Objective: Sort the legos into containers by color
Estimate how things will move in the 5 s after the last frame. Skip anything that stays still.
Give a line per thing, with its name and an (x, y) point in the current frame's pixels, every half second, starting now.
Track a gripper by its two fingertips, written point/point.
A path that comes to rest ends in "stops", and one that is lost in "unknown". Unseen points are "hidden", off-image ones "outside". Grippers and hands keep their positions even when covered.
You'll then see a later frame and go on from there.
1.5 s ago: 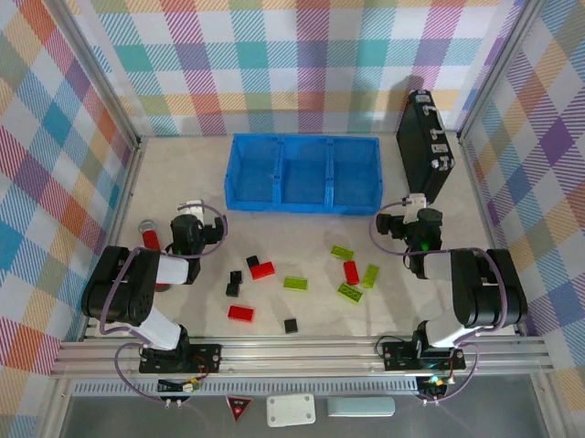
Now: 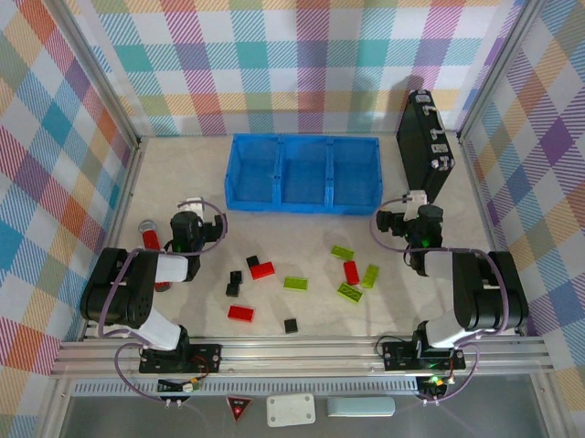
red lego brick: (351, 272) (351, 272) (351, 272) (351, 272) (351, 272) (351, 272) (351, 272) (350, 272) (350, 273) (350, 267) (350, 235)
robot's left gripper: (187, 217)/(217, 215) (175, 200)/(208, 195) (166, 202)/(200, 193) (173, 204)/(207, 197) (178, 208)/(211, 204) stops
robot's right gripper: (384, 210)/(414, 209) (388, 206)/(418, 206) (389, 210)/(416, 215) (378, 232)/(403, 240) (360, 256)/(384, 261) (367, 266)/(382, 271) (351, 268)/(367, 270) (343, 273)/(358, 271) (343, 273)/(355, 271) (344, 270)/(354, 269) (350, 230)/(360, 230)

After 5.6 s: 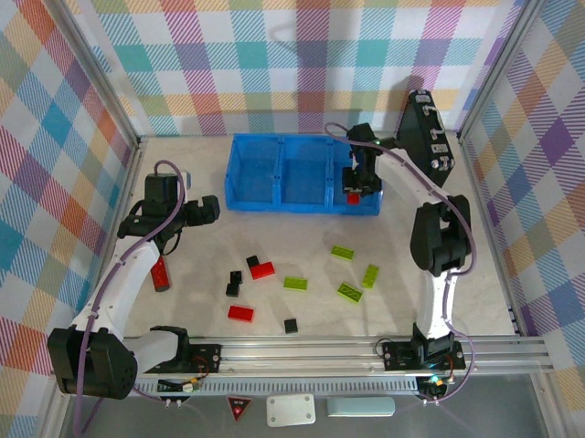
robot's left gripper: (177, 209)/(210, 205) (177, 210)/(211, 205) (177, 211)/(211, 207) (178, 212)/(211, 207) (181, 216)/(214, 211) (191, 222)/(223, 216) (213, 229)/(243, 225) (236, 251)/(259, 248) (242, 259)/(258, 255) (245, 263)/(258, 259) (248, 263)/(257, 261)
robot's right gripper: (349, 192)/(358, 192) (348, 189)/(356, 189) (349, 188)/(358, 188) (348, 188)/(361, 188) (352, 189)/(365, 189) (349, 205)/(364, 205) (346, 236)/(361, 236) (349, 254)/(364, 254) stops

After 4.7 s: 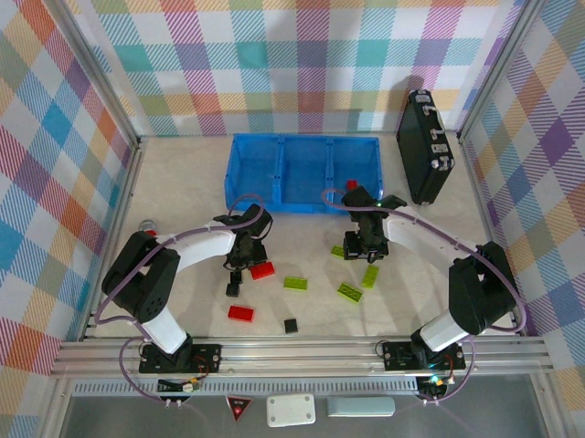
small black lego brick: (252, 261) (252, 260) (254, 245) hidden hidden hidden (257, 191) (259, 194) stops
robot's left gripper: (247, 264)/(258, 261) (249, 261)/(258, 259) (255, 244)/(263, 242) (261, 218)/(270, 216) (247, 195)/(256, 193) (246, 186)/(254, 185) (252, 190)/(260, 189) (253, 193)/(262, 192) (252, 193)/(264, 192) (248, 185)/(260, 183) (234, 194)/(247, 192)
robot's right gripper: (351, 257)/(367, 257) (352, 257)/(367, 257) (342, 264)/(358, 263) (329, 267)/(345, 266) (318, 272)/(333, 269) (315, 268)/(330, 265) stops

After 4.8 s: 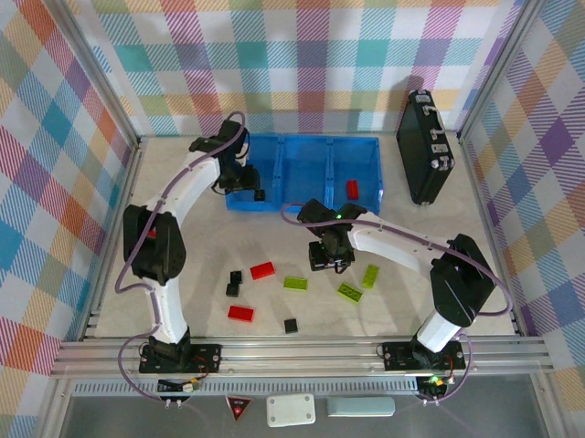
lime green lego brick: (370, 276) (370, 276) (370, 276) (370, 276) (370, 276) (370, 276) (370, 276) (368, 272) (350, 250) (323, 215) (307, 193)
robot's left gripper: (240, 188)/(253, 187) (222, 202)/(236, 201) (210, 222)/(225, 222) (209, 216)/(224, 217) (209, 219)/(225, 220) (211, 218)/(226, 219) (211, 218)/(227, 219) (212, 218)/(227, 220) (215, 219)/(230, 220) stops
robot's right gripper: (318, 266)/(334, 264) (320, 268)/(335, 266) (330, 266)/(346, 265) (354, 265)/(369, 266) (363, 272)/(379, 274) (363, 272)/(378, 275) (363, 275)/(375, 277) (364, 274)/(375, 276) (347, 244)/(357, 246) (316, 212)/(326, 213) (299, 185)/(308, 185)

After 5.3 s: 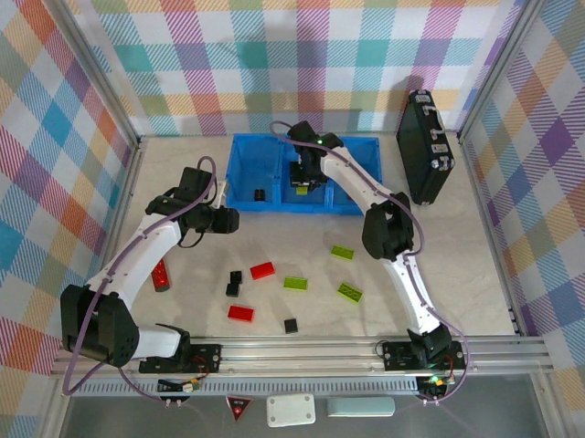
red lego brick: (262, 270) (262, 270) (262, 270) (262, 270) (262, 270) (262, 270) (262, 270) (262, 270) (262, 271) (264, 270) (276, 245)
robot's left gripper: (219, 221)/(233, 222) (219, 221)/(233, 222) (219, 221)/(234, 222) (219, 221)/(233, 222) (227, 226)/(243, 225) (235, 243)/(257, 240) (243, 262)/(267, 257) (250, 268)/(275, 263) (252, 272)/(274, 267) (254, 270)/(275, 267) (265, 248)/(285, 245)
robot's right gripper: (298, 184)/(307, 184) (299, 187)/(310, 187) (298, 187)/(311, 186) (298, 175)/(312, 175) (311, 198)/(326, 197) (326, 224)/(342, 223) (335, 237)/(350, 238) (336, 239)/(352, 240) (338, 241)/(353, 242) (338, 242)/(353, 243) (348, 248)/(363, 249)

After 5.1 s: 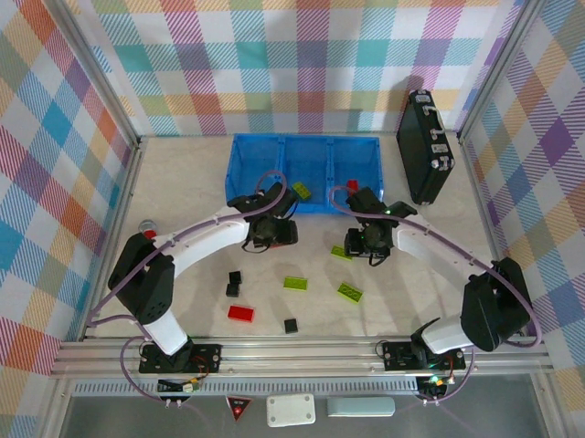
red lego brick: (279, 240) (304, 215) hidden hidden hidden hidden hidden hidden hidden hidden (358, 200)
robot's left gripper: (269, 240)/(289, 238) (296, 215)/(316, 214) (326, 202)/(345, 203) (346, 184)/(366, 186) (352, 185)/(371, 187) (351, 190)/(370, 193) (348, 193)/(369, 196) (346, 196)/(368, 199) (350, 190)/(373, 193) (342, 187)/(366, 190) (295, 189)/(319, 188)
robot's right gripper: (352, 251)/(367, 252) (369, 265)/(385, 268) (378, 274)/(394, 277) (379, 274)/(395, 278) (379, 274)/(395, 278) (379, 273)/(395, 277) (379, 273)/(395, 277) (379, 273)/(395, 277) (379, 274)/(395, 278) (371, 269)/(388, 272) (356, 259)/(375, 262)

